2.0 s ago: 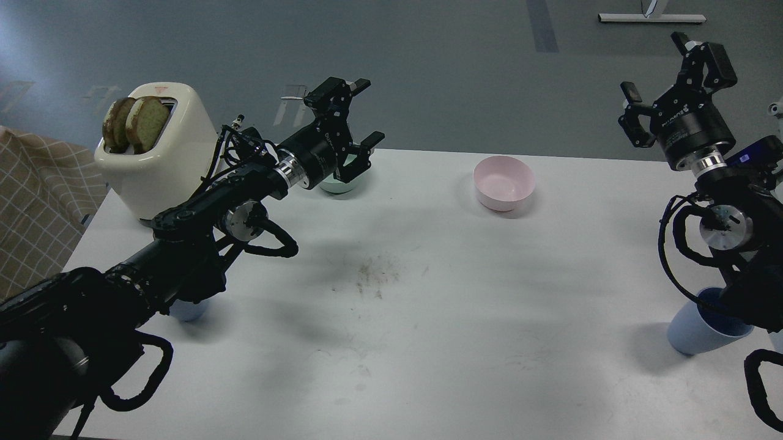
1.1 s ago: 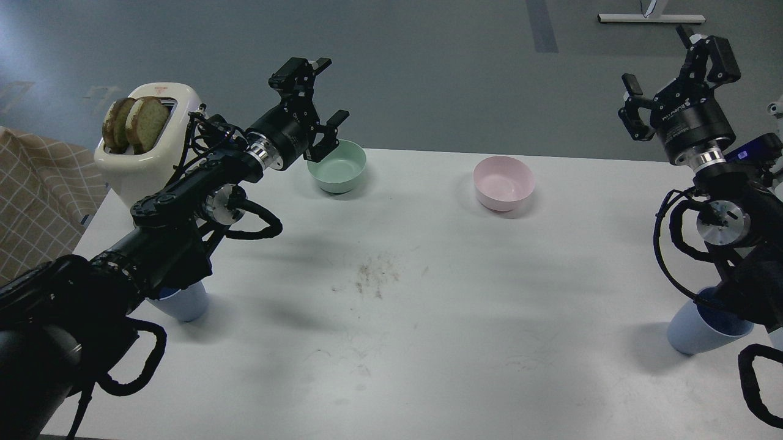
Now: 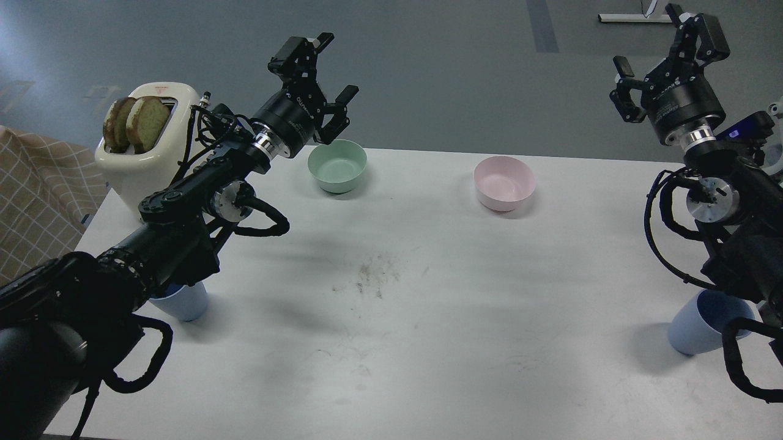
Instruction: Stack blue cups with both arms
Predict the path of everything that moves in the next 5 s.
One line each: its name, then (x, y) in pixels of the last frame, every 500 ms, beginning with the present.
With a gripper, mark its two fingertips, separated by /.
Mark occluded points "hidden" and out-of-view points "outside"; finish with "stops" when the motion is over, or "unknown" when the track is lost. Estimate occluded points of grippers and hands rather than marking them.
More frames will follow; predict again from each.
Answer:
blue cup: (172, 287) (172, 287) (172, 287) (172, 287) (172, 287) (172, 287) (172, 287) (172, 287) (172, 287) (174, 287) (193, 260)
robot's left gripper: (327, 37)/(351, 85) (331, 32)/(356, 81) (335, 25)/(360, 75) (337, 19)/(363, 69) outside/(365, 13) (316, 32)/(290, 40) (183, 175)/(145, 156) (164, 238)/(126, 220) (178, 267)/(143, 252) (164, 277)/(164, 277) (167, 262)/(167, 262)
robot's right gripper: (672, 9)/(621, 56) (693, 11)/(638, 57) (688, 10)/(633, 55) (689, 7)/(633, 52) (695, 1)/(639, 48) outside/(644, 44) outside/(641, 41) outside/(634, 47) (689, 8)/(634, 55) stops

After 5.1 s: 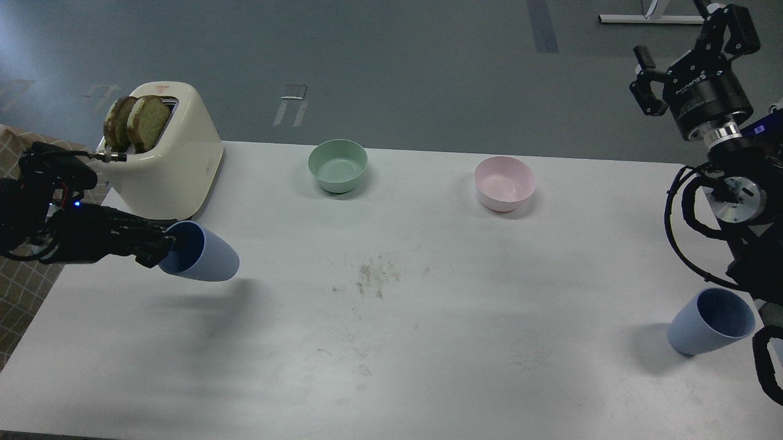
blue cup: (198, 252) (326, 202) (432, 242) (449, 265) (448, 272) (436, 290) (435, 290) (445, 285) stops
robot's left gripper: (181, 244)/(181, 244) (317, 179)/(317, 179) (435, 226)/(435, 226) (450, 247)/(450, 247) (455, 258)/(455, 258) (440, 272)/(440, 272) (439, 279)/(437, 265) (441, 289)/(433, 243) (492, 195)/(466, 151) outside outside
robot's right gripper: outside/(641, 48) outside outside outside outside outside outside outside outside outside (750, 50)/(745, 96)

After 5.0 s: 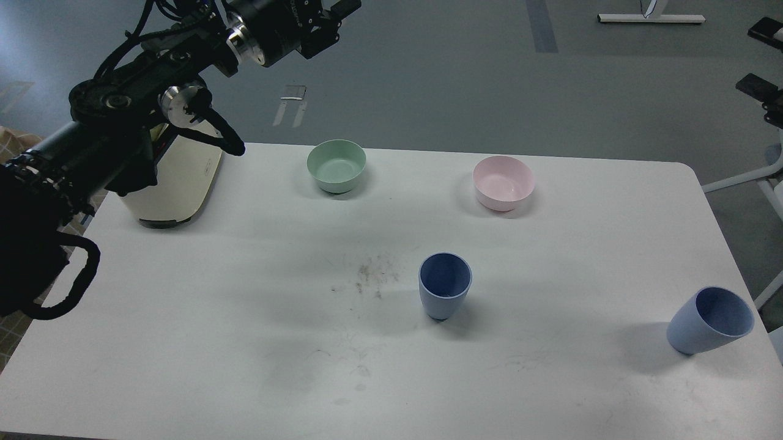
blue cup: (710, 321) (710, 321) (710, 321) (710, 321) (710, 321) (693, 281) (669, 213) (586, 192) (489, 202) (459, 244) (456, 258)
robot's left gripper: outside outside/(380, 9) outside/(385, 23) outside/(390, 29) outside/(392, 30) outside/(396, 33) outside/(403, 34) outside/(404, 38) stops
robot's right gripper: (755, 35)/(743, 84) (749, 194)/outside (744, 278)/outside (729, 306)/(769, 308) (707, 320)/(734, 322) (721, 321)/(723, 321) (707, 214)/(710, 214) (602, 153)/(605, 152) (499, 191)/(501, 188) (465, 231)/(467, 227) (462, 242)/(465, 237)

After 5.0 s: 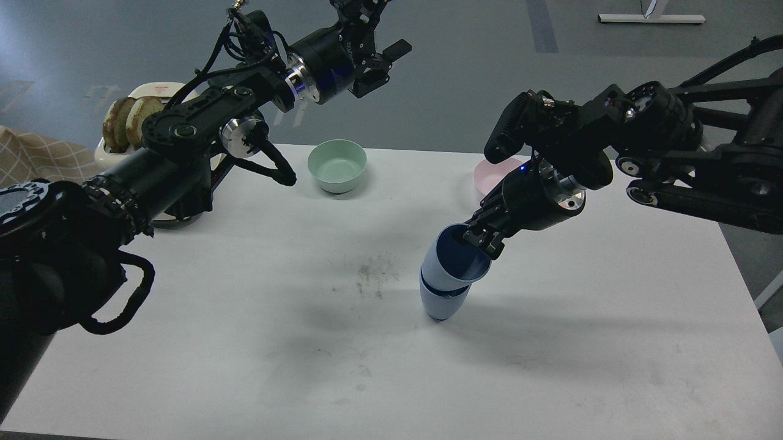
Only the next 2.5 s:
robot's left gripper: outside/(405, 41) outside/(402, 39) outside/(401, 38) outside/(385, 33) (335, 10)/(345, 62) (302, 59)/(321, 105)
robot's right gripper: (462, 241)/(464, 236) (463, 250)/(469, 237) (462, 235)/(488, 195) (536, 72)/(576, 68) outside/(590, 32) (610, 32)/(575, 81)

